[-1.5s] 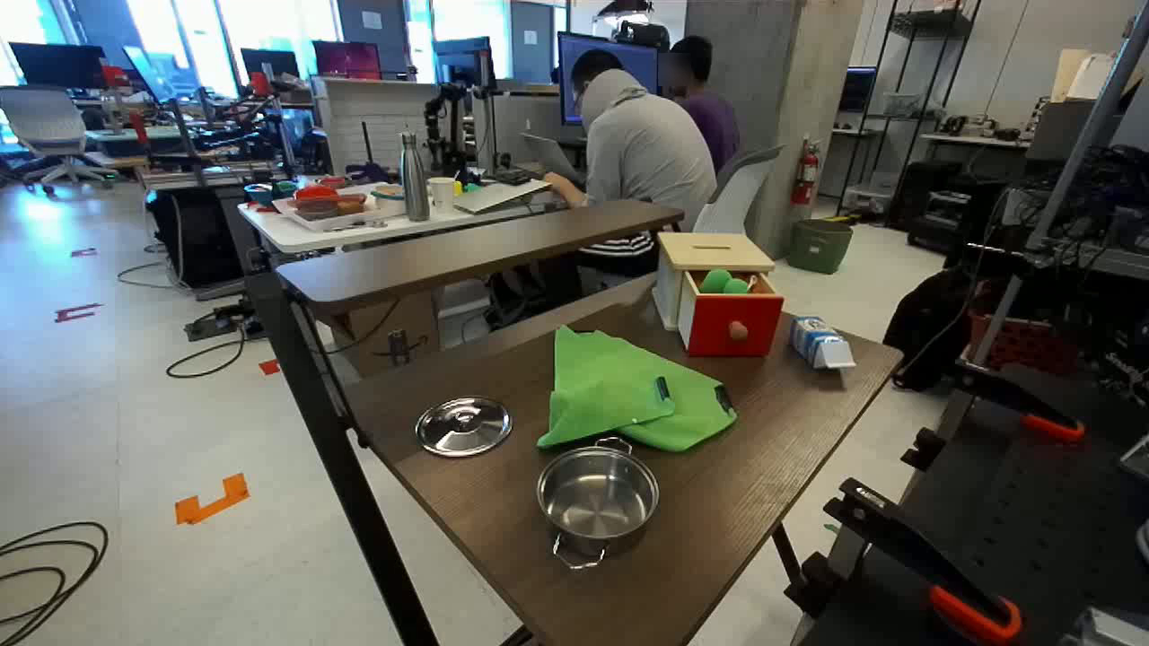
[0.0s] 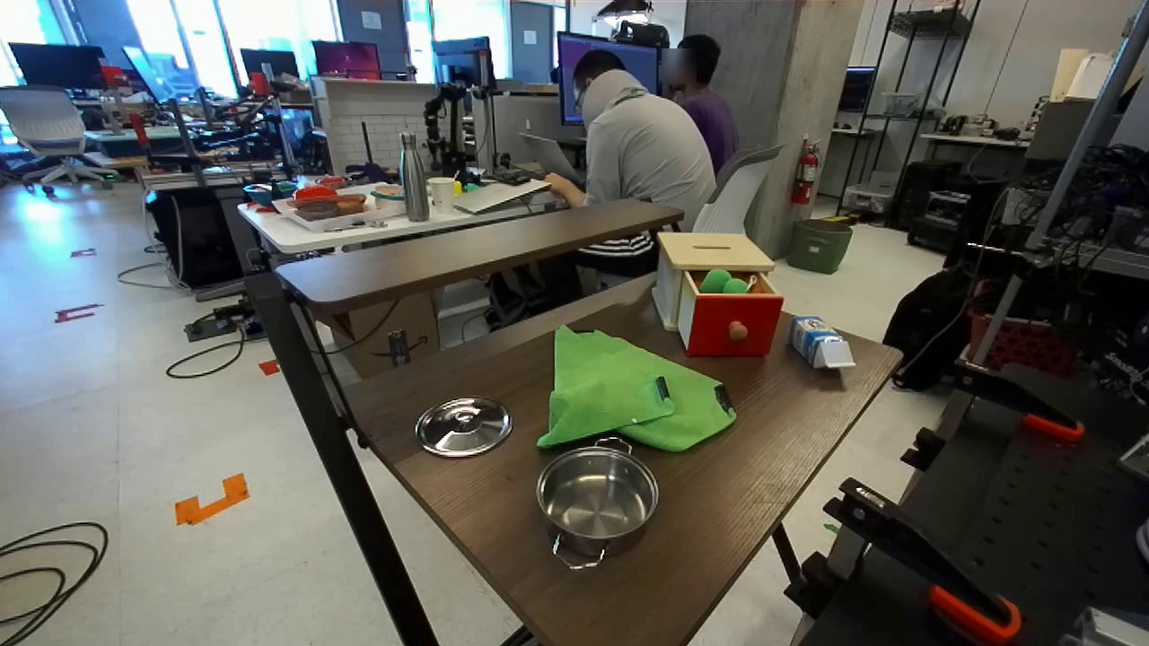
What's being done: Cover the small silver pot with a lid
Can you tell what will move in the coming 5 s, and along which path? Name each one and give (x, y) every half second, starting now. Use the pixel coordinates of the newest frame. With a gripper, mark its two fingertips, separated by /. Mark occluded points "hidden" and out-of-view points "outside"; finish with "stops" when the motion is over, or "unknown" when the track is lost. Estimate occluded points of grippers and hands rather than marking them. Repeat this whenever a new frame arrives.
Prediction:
gripper: outside (939, 21)/outside (727, 210)/(643, 230) (595, 331)/(502, 365) (526, 369)/(436, 407) (509, 378)/(425, 417) (498, 394)/(418, 432) (498, 394)/(422, 430) (493, 408)/(439, 435) (473, 413)/(457, 422) (469, 409)/(452, 417)

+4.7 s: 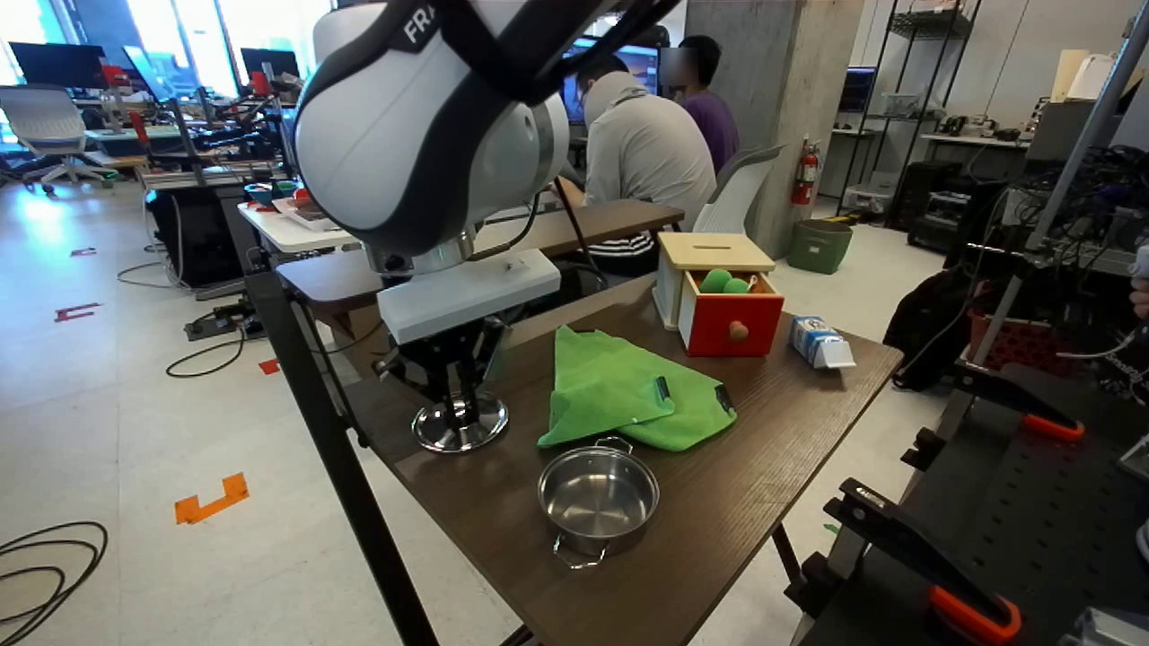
silver pot lid: (460, 424) (446, 408) (434, 380) (506, 402) (639, 462) (662, 480) (649, 484) (626, 488) (592, 491) stops
gripper: (473, 413)/(457, 421) (461, 400)/(445, 408) (444, 366)/(426, 375) (520, 387)/(503, 399) (654, 445)/(642, 460) (673, 465)/(662, 481) (669, 464)/(658, 478) (638, 472)/(626, 486) (602, 476)/(589, 490) (603, 473)/(589, 487) (610, 481)/(597, 495)

